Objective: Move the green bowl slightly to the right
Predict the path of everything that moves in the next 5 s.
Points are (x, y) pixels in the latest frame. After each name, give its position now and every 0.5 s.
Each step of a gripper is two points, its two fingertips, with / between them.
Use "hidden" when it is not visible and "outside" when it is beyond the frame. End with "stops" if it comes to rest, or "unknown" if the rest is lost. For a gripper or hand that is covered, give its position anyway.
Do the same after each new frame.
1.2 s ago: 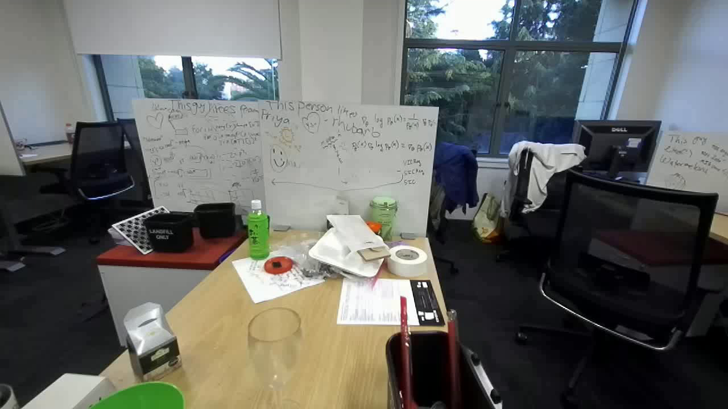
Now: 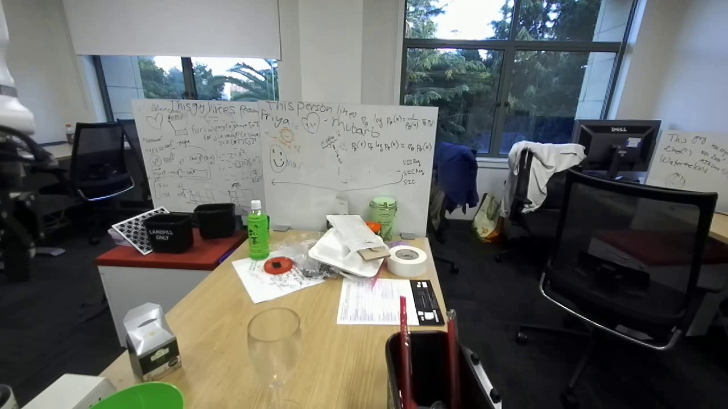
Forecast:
green bowl: (136, 402) (136, 402) (136, 402) (136, 402) (136, 402) (136, 402) (136, 402) (136, 402) (138, 403) (148, 402) (161, 401)
robot gripper: (19, 279)/(2, 270) (8, 309)/(0, 298) (22, 321)/(2, 312) outside outside outside outside outside outside outside outside

